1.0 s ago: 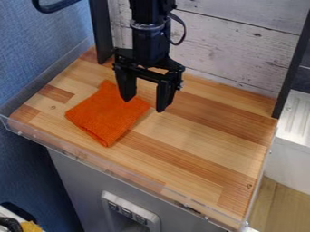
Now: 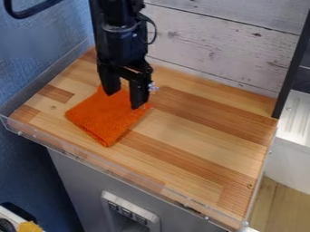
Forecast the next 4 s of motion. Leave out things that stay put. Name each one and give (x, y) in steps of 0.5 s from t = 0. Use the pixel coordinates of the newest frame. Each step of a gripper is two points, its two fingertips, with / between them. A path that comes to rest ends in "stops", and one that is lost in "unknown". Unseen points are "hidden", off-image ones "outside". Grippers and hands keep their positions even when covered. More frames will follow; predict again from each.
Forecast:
folded orange cloth: (107, 113) (107, 113) (107, 113) (107, 113) (107, 113) (109, 114) (109, 113) (98, 108) (87, 104)
black robot gripper: (111, 94)/(136, 108) (102, 85)/(121, 98) (96, 90)/(106, 96) (98, 103)/(103, 104) (100, 109)/(105, 111) (105, 115)/(109, 117) (106, 115)/(111, 117) (92, 109)/(97, 110) (78, 103)/(83, 104)

